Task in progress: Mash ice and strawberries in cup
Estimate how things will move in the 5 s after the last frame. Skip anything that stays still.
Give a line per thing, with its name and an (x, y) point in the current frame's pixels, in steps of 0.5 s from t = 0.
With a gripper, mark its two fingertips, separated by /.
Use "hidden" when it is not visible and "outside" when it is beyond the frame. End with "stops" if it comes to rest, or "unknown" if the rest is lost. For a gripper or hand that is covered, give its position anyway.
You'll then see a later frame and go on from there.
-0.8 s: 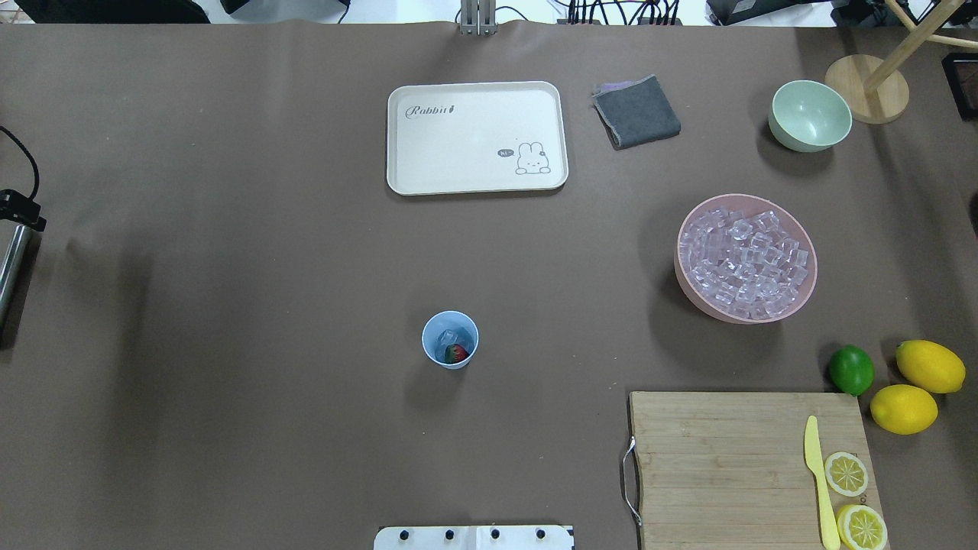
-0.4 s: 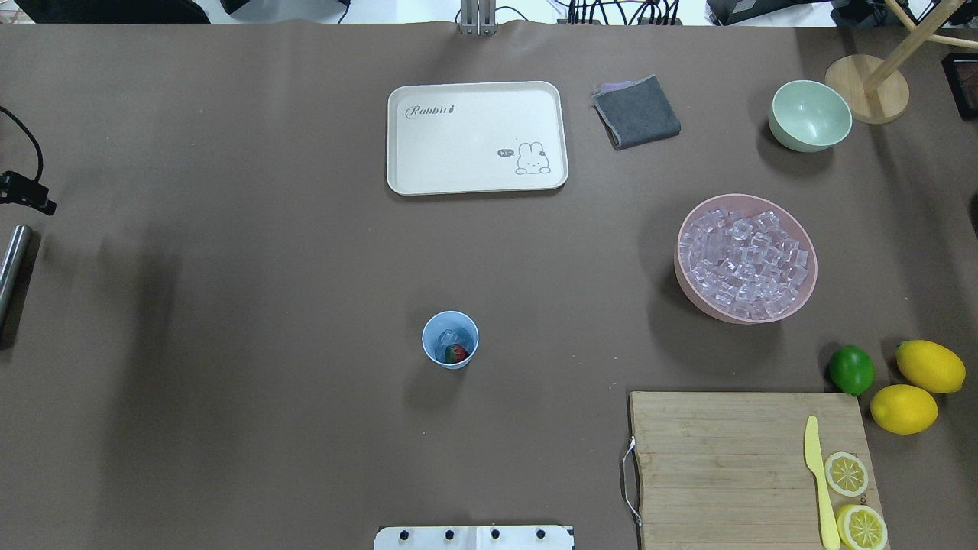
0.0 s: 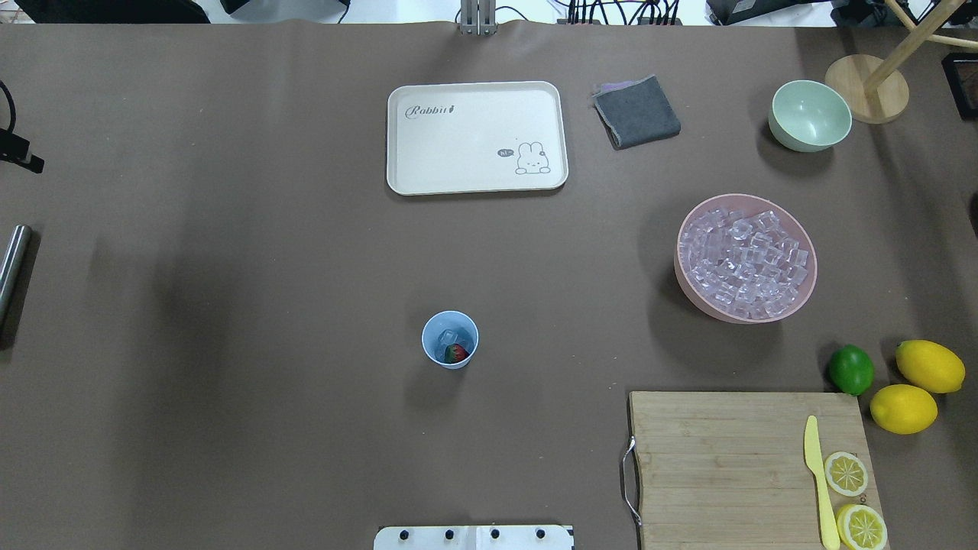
robot's left gripper: outside/(37, 166) outside/(15, 146) outside/(2, 128) outside outside outside outside outside outside stops

